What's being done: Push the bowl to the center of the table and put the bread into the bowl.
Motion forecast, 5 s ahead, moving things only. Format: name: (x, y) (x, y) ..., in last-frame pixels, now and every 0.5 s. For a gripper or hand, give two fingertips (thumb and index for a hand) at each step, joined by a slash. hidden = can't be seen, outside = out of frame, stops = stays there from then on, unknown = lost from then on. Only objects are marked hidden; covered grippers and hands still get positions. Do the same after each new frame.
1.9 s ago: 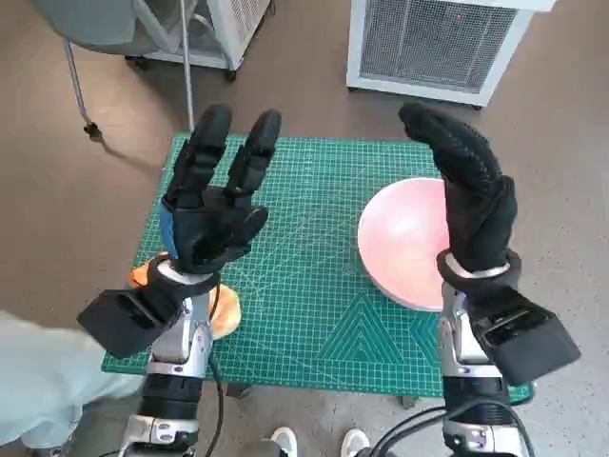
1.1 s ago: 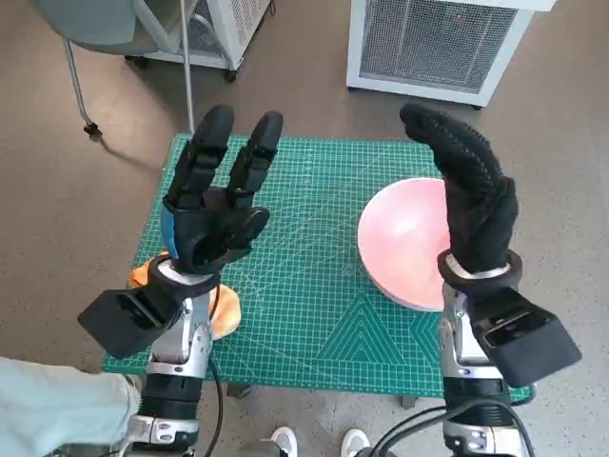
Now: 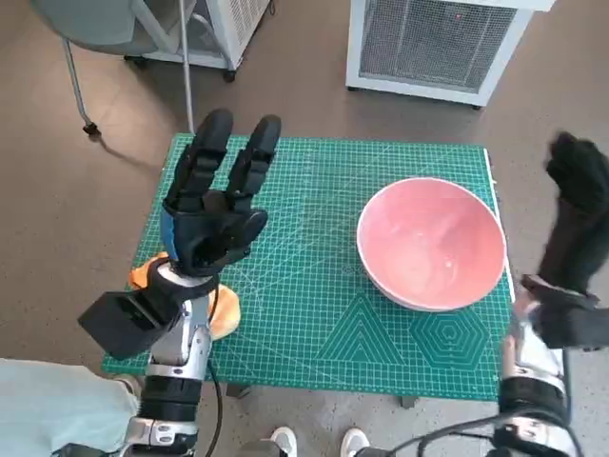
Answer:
pink bowl: (431, 244) (431, 244) (418, 237) (384, 234) (360, 228) (345, 228) stops
left gripper: (264, 214)/(222, 112) (264, 214)/(223, 114) (264, 213)/(223, 113) (259, 214)/(216, 115) (250, 217)/(206, 119) (245, 215)/(199, 117) (223, 213)/(175, 116) (173, 203)/(147, 107) (146, 232)/(133, 130) (147, 266)/(141, 169) (160, 281)/(158, 199)
hand on the right: (607, 202)/(561, 135) (592, 207)/(547, 164) (559, 201)/(516, 177) (521, 179)/(477, 161) (492, 163)/(447, 149) (476, 153)/(431, 142) (525, 130)/(475, 106) (530, 165)/(440, 97) (533, 192)/(428, 110) (520, 198)/(413, 116) (513, 198)/(406, 116)

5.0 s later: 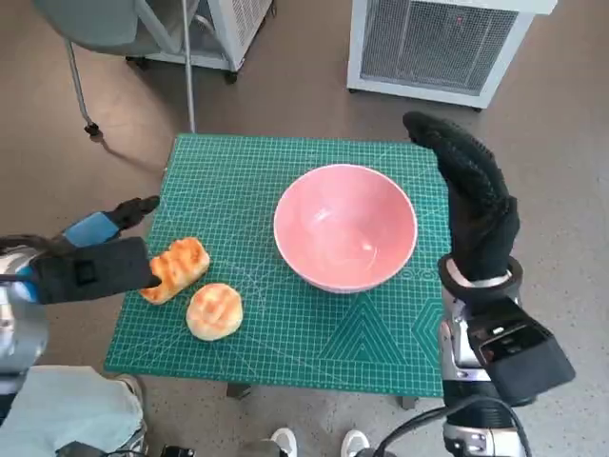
oblong striped bread: (169, 270) (169, 270) (172, 267) (174, 262) (177, 261) (183, 243) (223, 186) (331, 183) (352, 204) (359, 226) (352, 237)
left gripper: (160, 281)/(158, 199) (175, 288)/(175, 213) (185, 288)/(186, 220) (190, 288)/(193, 224) (189, 287)/(202, 229) (193, 270)/(211, 214) (233, 219)/(251, 150) (329, 216)/(369, 149) (347, 235)/(391, 175) (353, 245)/(398, 184) (324, 246)/(366, 170)
hand on the right: (513, 198)/(406, 116) (512, 198)/(406, 117) (512, 199)/(406, 119) (512, 201)/(407, 122) (514, 201)/(409, 121) (514, 200)/(409, 121) (513, 202)/(411, 124) (514, 204)/(415, 128) (519, 208)/(418, 130) stops

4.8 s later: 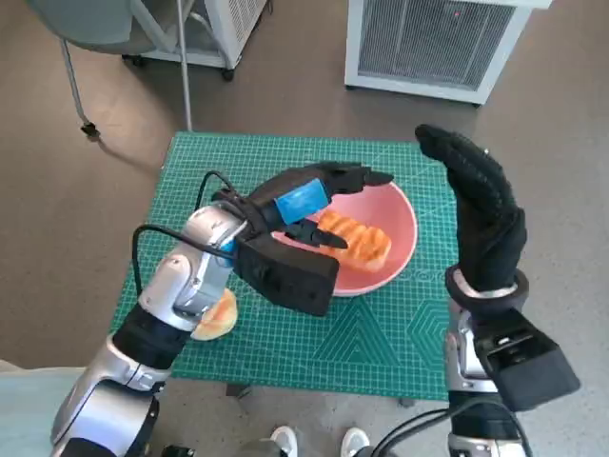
round bread bun: (213, 309) (213, 309) (213, 309) (213, 309) (213, 309) (213, 309) (215, 303) (218, 291) (221, 267) (245, 213) (299, 197)
left gripper: (347, 245)/(393, 178) (289, 248)/(324, 159) (230, 275)/(260, 181) (193, 308)/(222, 220) (196, 335)/(228, 253) (204, 351)/(237, 275) (212, 341)/(242, 277) (221, 320)/(248, 273) (227, 299)/(251, 251) (255, 250)/(277, 194) (306, 236)/(332, 181)
hand on the right: (521, 209)/(419, 129) (518, 208)/(417, 129) (516, 209)/(413, 129) (512, 208)/(408, 130) (508, 205)/(404, 130) stops

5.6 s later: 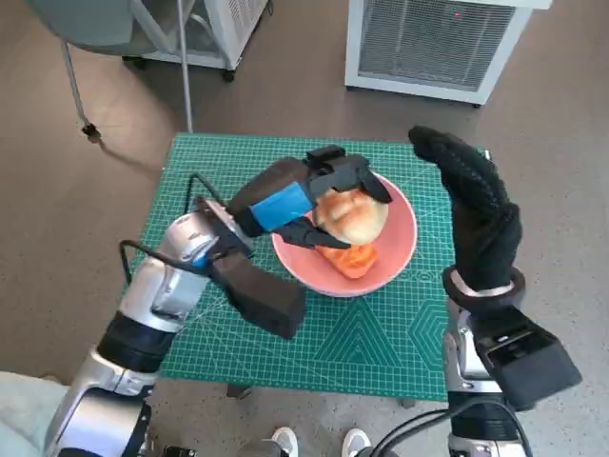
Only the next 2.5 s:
round bread bun: (350, 211) (352, 234) (324, 240) (306, 238) stops
left gripper: (350, 246)/(389, 200) (348, 251)/(394, 180) (338, 227)/(362, 123) (288, 191)/(272, 57) (252, 184)/(214, 38) (246, 189)/(212, 45)
hand on the right: (516, 205)/(412, 130) (518, 208)/(412, 132) (517, 205)/(411, 130) (523, 192)/(413, 117) (540, 171)/(424, 93) (555, 152)/(435, 70)

